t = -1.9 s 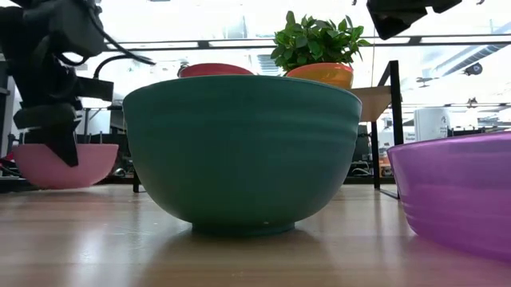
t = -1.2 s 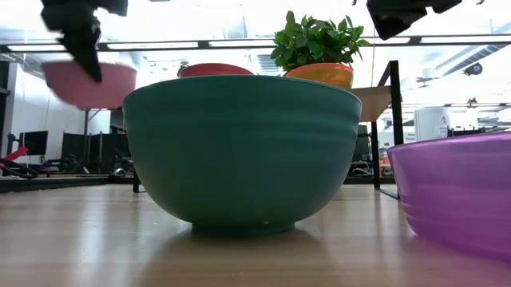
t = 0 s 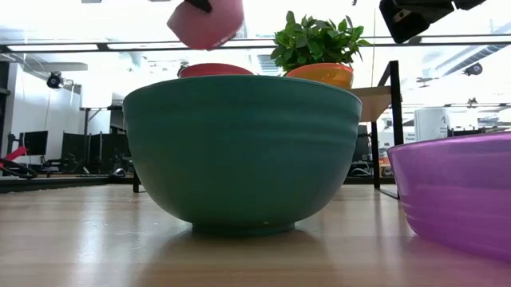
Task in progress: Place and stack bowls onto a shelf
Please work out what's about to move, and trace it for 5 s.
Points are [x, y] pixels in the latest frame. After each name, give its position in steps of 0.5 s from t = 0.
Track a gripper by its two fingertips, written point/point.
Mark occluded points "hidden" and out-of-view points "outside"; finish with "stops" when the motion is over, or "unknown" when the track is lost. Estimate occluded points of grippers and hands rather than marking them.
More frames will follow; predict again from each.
pink bowl: [206, 21] [209, 40] [214, 53] [215, 57] [216, 61] [216, 61] [216, 62] [216, 69] [216, 76] [215, 76] [211, 78]
robot's left gripper: [210, 10]/[210, 10] [205, 33]/[205, 33] [208, 48]/[208, 48] [210, 50]/[209, 50] [214, 47]/[209, 44] [216, 13]/[214, 11] [212, 32]/[212, 32] [211, 51]/[211, 51] [247, 28]/[247, 28] [255, 55]/[255, 55] [246, 55]/[246, 55]

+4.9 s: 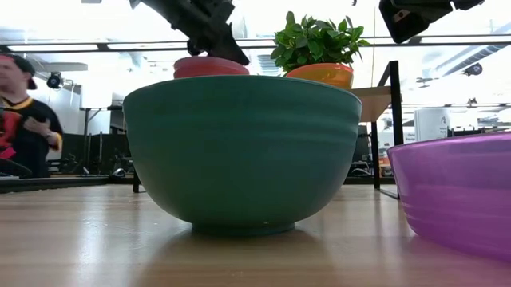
translucent purple bowl: [499, 197] [499, 197] [499, 197] [499, 197] [499, 197] [499, 197] [498, 197] [495, 197] hidden hidden [325, 57]
robot's left gripper: [247, 62]/[247, 62] outside outside outside outside stops
robot's right gripper: outside [383, 2]/[382, 2] outside outside [425, 49]/[418, 68] [450, 135]/[438, 141] [441, 165]/[430, 166] [471, 131]/[471, 131] outside [350, 36]/[350, 36] [349, 54]/[349, 54]

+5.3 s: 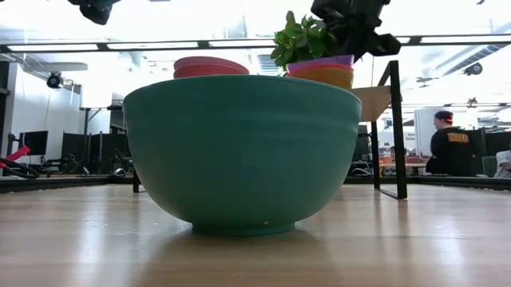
robot's left gripper: outside outside outside outside outside outside outside [194, 1]/[193, 0] [212, 53]/[207, 34] [226, 125]/[227, 108] [217, 157]/[220, 152]
robot's right gripper: [344, 62]/[346, 64] [343, 51]/[349, 56] [333, 34]/[333, 34] [323, 52]/[323, 52] [325, 56]/[325, 56] [322, 16]/[322, 16] outside outside outside outside outside

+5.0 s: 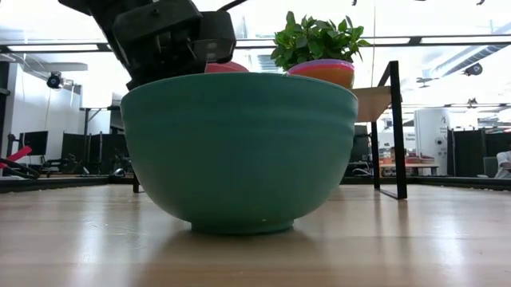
green bowl: [240, 149] [203, 108] [205, 68] [207, 27] [208, 41] [208, 55] [209, 69] [209, 69] [209, 69] [209, 70] [210, 65]
robot's left gripper: [217, 157]/[220, 152] [216, 136]/[216, 136] [214, 26]/[214, 26] [191, 22]/[191, 22] [190, 49]/[190, 49] [190, 50]/[192, 49] [188, 51]/[194, 48] [190, 39]/[195, 35] [193, 33]/[193, 33] [190, 56]/[190, 56] [188, 70]/[188, 70]

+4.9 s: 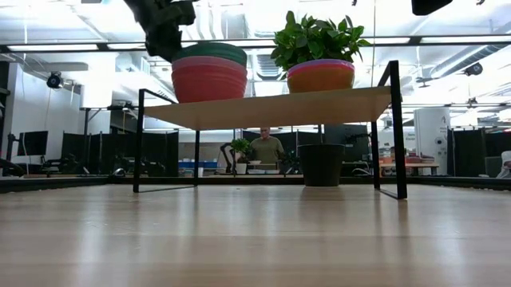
robot's left gripper: [187, 72]/[187, 72] [222, 40]/[222, 40] [236, 50]/[236, 50] [239, 43]/[239, 43] [246, 48]/[246, 48] [240, 8]/[240, 8] outside outside outside stops

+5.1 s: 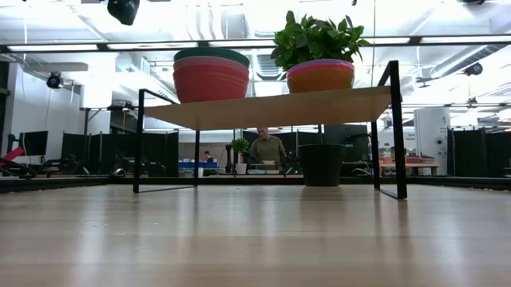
translucent yellow bowl: hidden hidden [317, 31] [319, 47] [319, 65] [319, 73] stops
robot's left gripper: outside outside outside outside outside outside outside [16, 75]/[16, 75] outside outside outside
robot's right gripper: outside outside outside [334, 37]/[334, 37] [335, 38]/[333, 39] [334, 12]/[332, 17] outside outside outside outside outside

